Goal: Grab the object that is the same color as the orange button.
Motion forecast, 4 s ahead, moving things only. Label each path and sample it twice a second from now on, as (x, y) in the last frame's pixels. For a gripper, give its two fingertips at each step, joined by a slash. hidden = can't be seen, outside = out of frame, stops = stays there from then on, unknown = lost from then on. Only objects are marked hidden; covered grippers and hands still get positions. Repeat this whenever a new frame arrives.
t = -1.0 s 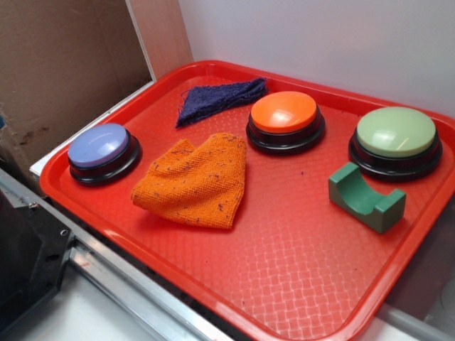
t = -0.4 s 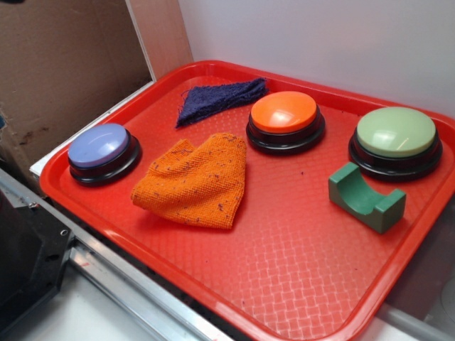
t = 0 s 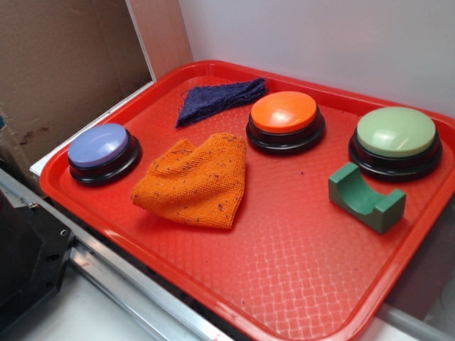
orange cloth: (196, 183) (196, 183) (196, 183) (195, 184) (194, 185) (186, 192) (183, 195) (177, 117) (174, 71)
robot gripper: outside (144, 23)/(178, 37) (178, 86)/(204, 101) (197, 112)/(220, 131) (215, 139)/(235, 162) (198, 159)/(222, 187) (193, 167)/(213, 190) (183, 76)/(204, 98) (178, 21)/(199, 42)

